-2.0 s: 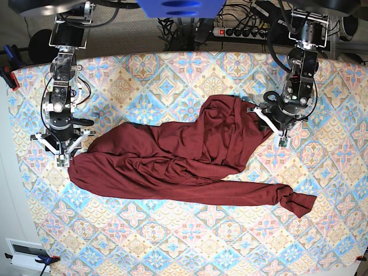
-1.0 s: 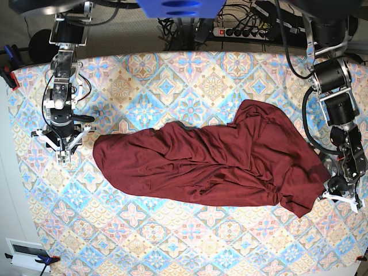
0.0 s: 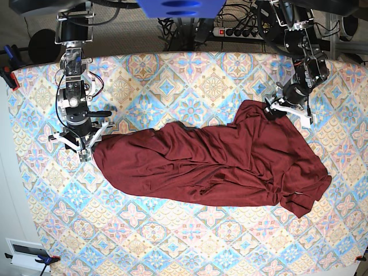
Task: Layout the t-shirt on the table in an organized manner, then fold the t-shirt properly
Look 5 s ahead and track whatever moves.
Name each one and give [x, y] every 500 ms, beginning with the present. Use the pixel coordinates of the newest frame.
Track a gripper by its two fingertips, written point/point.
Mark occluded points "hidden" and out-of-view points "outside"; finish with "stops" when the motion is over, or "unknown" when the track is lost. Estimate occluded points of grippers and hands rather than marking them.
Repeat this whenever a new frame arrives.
dark red long-sleeved t-shirt: [221, 162] [225, 158] [237, 152] [250, 148] [259, 145] [262, 144] [262, 144] [261, 146] [260, 148] [246, 170] [233, 190]
robot's left gripper: [279, 113]/[268, 119] [277, 123]/[276, 123] [335, 132]/[335, 133] [367, 132]/[366, 132] [362, 113]/[361, 113] [348, 107]/[347, 107] [346, 106]/[345, 106] [346, 106]/[345, 106] [345, 106]/[344, 107] [343, 124]/[342, 125] [341, 165]/[341, 165]
robot's right gripper: [90, 148]/[81, 150] [89, 149]/[80, 150] [109, 145]/[101, 148] [122, 142]/[114, 145] [142, 137]/[135, 142] [147, 163]/[138, 166] [161, 168]/[148, 178] [168, 154]/[155, 162] [159, 163]/[158, 163] [123, 220]/[122, 220] [107, 254]/[106, 255]

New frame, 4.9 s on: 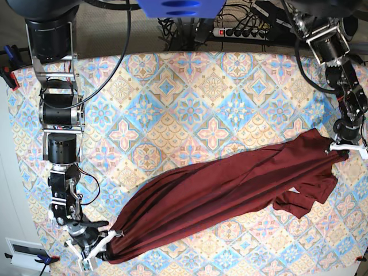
dark red long-sleeved t-shirt: [232, 191] [234, 185] [234, 186] [235, 186] [235, 186] [235, 186] [229, 181] [220, 172] [222, 167] [224, 167] [225, 169]
robot's left gripper: [342, 157]/[341, 157] [342, 173]/[341, 173] [344, 173]/[343, 173] [347, 172]/[347, 173] [347, 169]/[346, 169] [346, 169]/[346, 169] [347, 170]/[346, 170] [347, 170]/[347, 170] [354, 172]/[354, 173] [351, 178]/[350, 179] [344, 176]/[343, 176]
robot's right gripper: [109, 254]/[108, 254] [108, 219]/[100, 222] [158, 163]/[152, 170] [174, 156]/[169, 164] [185, 153]/[181, 162] [192, 156]/[190, 165] [196, 140]/[196, 141] [166, 121]/[165, 121] [119, 117]/[119, 118] [116, 109]/[116, 109] [197, 109]/[197, 109]

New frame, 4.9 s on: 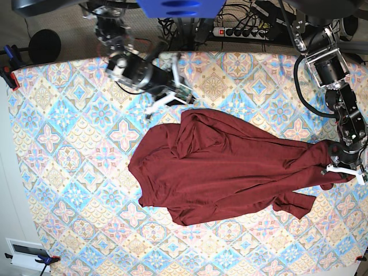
dark red long-sleeved t-shirt: [225, 168] [226, 169] [226, 169] [226, 168] [225, 162] [224, 157] [223, 158] [223, 159] stops
robot's left gripper: [345, 178]/[344, 178] [341, 172]/[340, 173] [341, 171]/[340, 171] [341, 171]/[340, 171] [342, 170]/[341, 170] [338, 160]/[337, 160] [336, 149]/[335, 149] [336, 146]/[335, 146] [328, 149]/[322, 151] [290, 128]/[280, 128] [251, 106]/[242, 105]
robot's right gripper: [183, 100]/[183, 100] [205, 100]/[200, 110] [205, 107]/[200, 117] [207, 115]/[207, 115] [189, 58]/[189, 58] [192, 59]/[192, 59] [176, 96]/[176, 96] [145, 103]/[145, 103] [123, 112]/[123, 112] [123, 113]/[123, 113] [125, 109]/[122, 115]

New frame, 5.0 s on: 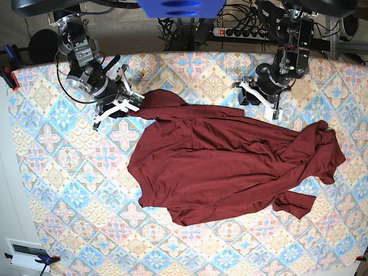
dark red long-sleeved t-shirt: [224, 162] [225, 158] [227, 154] [233, 150] [239, 147] [239, 147] [240, 147] [240, 147] [241, 148] [241, 148] [238, 149]
robot's left gripper: [251, 106]/[242, 105] [239, 117]/[233, 117] [253, 87]/[252, 87] [284, 85]/[283, 85] [285, 84]/[285, 84] [285, 84]/[284, 85] [285, 84]/[284, 85] [284, 84]/[283, 84] [284, 84]/[283, 84] [282, 83]/[281, 83] [259, 89]/[258, 89]
robot's right gripper: [125, 109]/[122, 115] [125, 110]/[122, 115] [124, 111]/[121, 117] [138, 122]/[135, 127] [137, 144]/[129, 152] [140, 138]/[132, 143] [156, 132]/[149, 136] [159, 132]/[152, 136] [164, 132]/[156, 136] [155, 150]/[154, 150] [103, 165]/[103, 165]

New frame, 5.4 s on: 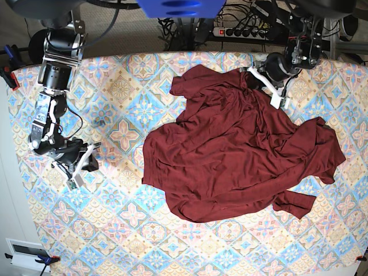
dark red long-sleeved t-shirt: [236, 150] [236, 150] [236, 150] [236, 150] [236, 150] [236, 150] [220, 152] [199, 154] [192, 154] stops
robot's left gripper: [252, 87]/[250, 87] [271, 85]/[267, 85] [273, 85]/[264, 84] [272, 85]/[264, 85] [272, 85]/[264, 84] [272, 85]/[263, 84] [258, 79]/[249, 77] [258, 79]/[249, 78] [273, 90]/[267, 89] [283, 97]/[276, 97] [267, 98]/[256, 98]
robot's right gripper: [96, 163]/[95, 163] [151, 139]/[148, 141] [170, 123]/[165, 133] [158, 124]/[154, 134] [160, 128]/[156, 138] [158, 134]/[158, 135] [115, 148]/[114, 148] [68, 157]/[68, 158] [56, 160]/[56, 161] stops

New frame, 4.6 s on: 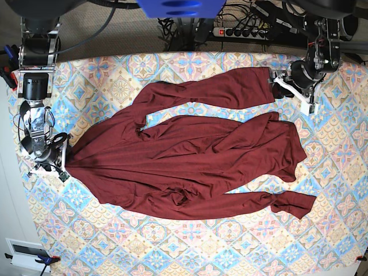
dark red long-sleeved t-shirt: [190, 154] [190, 154] [193, 163] [192, 158] [190, 158] [189, 158] [183, 152] stops
robot's left gripper: [285, 96]/[275, 97] [261, 99]/[253, 99] [302, 126]/[301, 126] [298, 103]/[297, 103] [268, 73]/[267, 73] [265, 72]/[264, 72] [268, 61]/[268, 61] [291, 86]/[277, 78] [319, 131]/[309, 134] [285, 157]/[275, 160] [282, 162]/[277, 164]
robot's right gripper: [57, 161]/[56, 161] [57, 161]/[57, 162] [57, 162]/[57, 162] [57, 161]/[57, 161] [53, 151]/[52, 151] [48, 150]/[48, 151] [44, 151]/[43, 151] [45, 151]/[45, 151] [45, 150]/[44, 151] [48, 150]/[48, 151] [51, 150]/[50, 151]

